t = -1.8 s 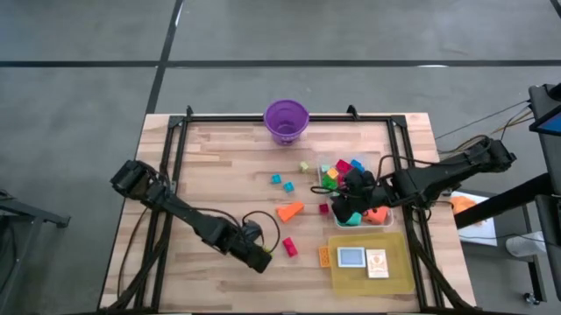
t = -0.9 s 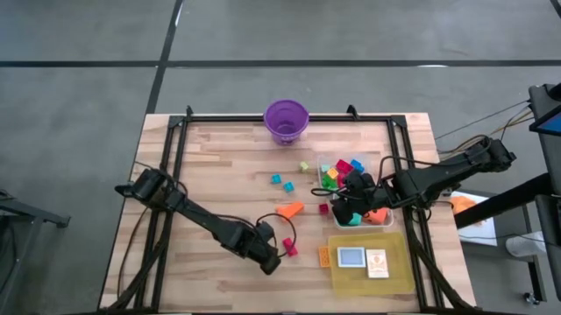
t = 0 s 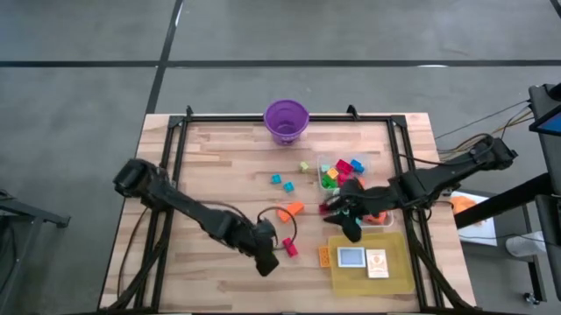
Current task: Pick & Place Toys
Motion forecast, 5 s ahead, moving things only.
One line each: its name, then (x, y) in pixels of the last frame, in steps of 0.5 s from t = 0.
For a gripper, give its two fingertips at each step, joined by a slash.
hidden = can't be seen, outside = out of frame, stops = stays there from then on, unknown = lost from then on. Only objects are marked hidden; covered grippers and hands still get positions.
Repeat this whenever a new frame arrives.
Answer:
lime green brick: hidden hidden (309, 186) (308, 176) (305, 173) (303, 171) (302, 171) (310, 162) (337, 140) hidden hidden
robot's left gripper: (267, 251)/(270, 256) (305, 200)/(306, 203) (308, 187)/(308, 190) (310, 177)/(308, 178) (308, 172)/(305, 173) (306, 170)/(302, 171) (306, 170)/(301, 171) (310, 176)/(298, 178) (291, 201)/(295, 212) (259, 212)/(274, 224) (257, 218)/(272, 229)
robot's right gripper: (324, 219)/(326, 209) (317, 207)/(319, 192) (312, 197)/(316, 178) (300, 193)/(308, 166) (301, 183)/(305, 166) (300, 179)/(303, 166) (299, 176)/(302, 165) (303, 170)/(307, 159) (333, 142)/(337, 134) (342, 151)/(346, 145) (349, 173)/(354, 169)

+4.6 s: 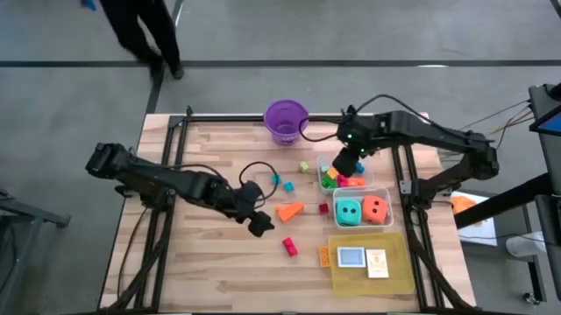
robot's left gripper: (258, 215)/(272, 227) (257, 217)/(272, 228) (260, 216)/(274, 227) (263, 220)/(278, 230) (263, 220)/(277, 230) (263, 220)/(277, 230) (263, 222)/(277, 232) (277, 224)/(286, 243) (284, 233)/(272, 256) (292, 238)/(279, 258) (290, 241)/(280, 256)
robot's right gripper: (342, 156)/(346, 151) (350, 174)/(354, 170) (347, 168)/(351, 163) (346, 170)/(350, 165) (345, 171)/(351, 164) (344, 172)/(352, 163) (346, 167)/(355, 159) (341, 174)/(348, 165) (338, 187)/(345, 178) (334, 204)/(337, 193) (334, 204)/(337, 193)

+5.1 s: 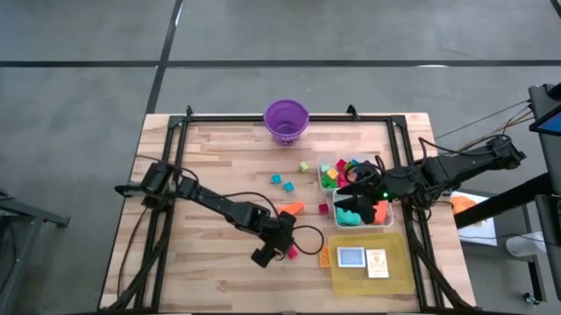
long red brick: (291, 250) (297, 254) (304, 262) (304, 262) (304, 262) hidden (306, 263) (306, 265) (308, 265) (308, 265) hidden
robot's left gripper: (289, 242)/(281, 255) (287, 246)/(286, 250) (285, 250)/(284, 253) (267, 237)/(271, 251) (235, 231)/(245, 234) (231, 227)/(240, 232) stops
robot's right gripper: (334, 204)/(337, 193) (334, 205)/(337, 194) (335, 207)/(337, 196) (332, 217)/(336, 208) (310, 245)/(319, 234) (301, 266)/(311, 253) (301, 266)/(311, 254) (295, 268)/(305, 258) (301, 265)/(306, 258) (302, 264)/(305, 259) (301, 256)/(304, 252)

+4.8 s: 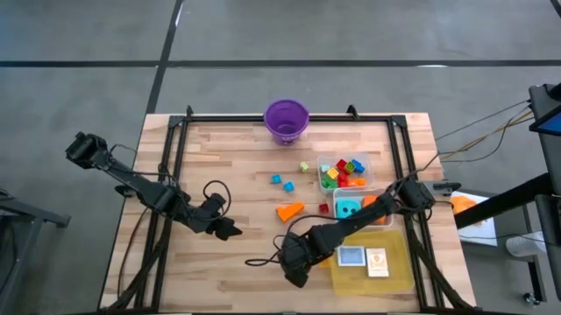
robot's left gripper: (232, 229)/(241, 233) (232, 229)/(241, 233) (232, 228)/(241, 232) (232, 228)/(241, 232) (232, 228)/(241, 232) (232, 228)/(240, 232) (232, 227)/(240, 232) (232, 228)/(241, 232) (243, 226)/(249, 231) (242, 211)/(250, 217) (242, 211)/(250, 216)
robot's right gripper: (301, 262)/(303, 257) (298, 247)/(301, 243) (296, 241)/(299, 236) (294, 245)/(301, 234) (296, 240)/(302, 230) (298, 240)/(302, 234) (298, 241)/(302, 235) (295, 230)/(298, 224) (328, 180)/(333, 174) (341, 169)/(346, 165) (338, 174)/(343, 170)

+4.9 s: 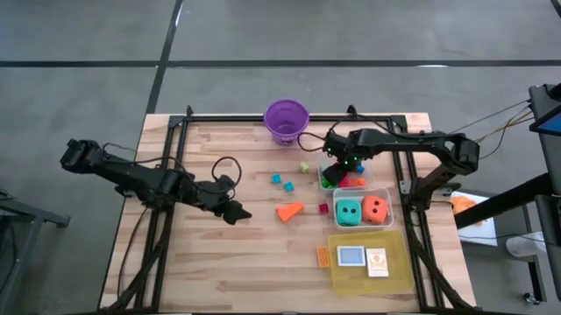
robot's left gripper: (243, 211)/(250, 216) (242, 211)/(250, 216) (242, 211)/(250, 216) (242, 211)/(250, 216) (242, 211)/(250, 216) (253, 207)/(262, 215) (260, 199)/(267, 212) (240, 214)/(247, 224) (227, 229)/(234, 239) (224, 235)/(229, 246) (224, 235)/(229, 246)
robot's right gripper: (339, 174)/(344, 170) (337, 174)/(342, 170) (337, 173)/(341, 169) (334, 176)/(344, 167) (335, 175)/(345, 166) (330, 167)/(341, 157) (326, 188)/(330, 173) (300, 211)/(300, 195) (296, 219)/(290, 203) (295, 218)/(290, 204) (295, 212)/(293, 205)

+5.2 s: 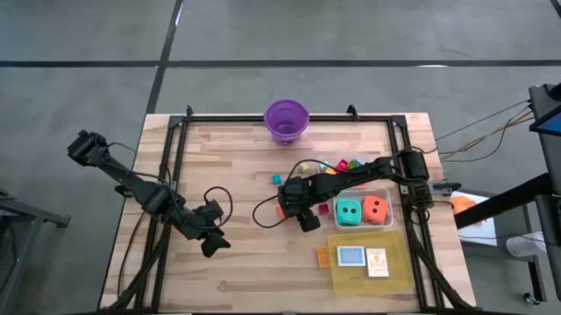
orange wedge block: (289, 211) (289, 210) (288, 210) (290, 200) (302, 179) (329, 166) (335, 166) (334, 170) (333, 173) stops
robot's left gripper: (224, 235)/(229, 246) (224, 235)/(230, 246) (224, 235)/(229, 246) (224, 235)/(229, 246) (226, 232)/(232, 242) (246, 203)/(249, 220) stops
robot's right gripper: (297, 215)/(293, 204) (297, 212)/(295, 206) (297, 213)/(295, 207) (297, 209)/(296, 202) (306, 188)/(307, 182) (332, 178)/(335, 174) (338, 177)/(342, 173) (337, 179)/(340, 174) (338, 183)/(340, 178) stops

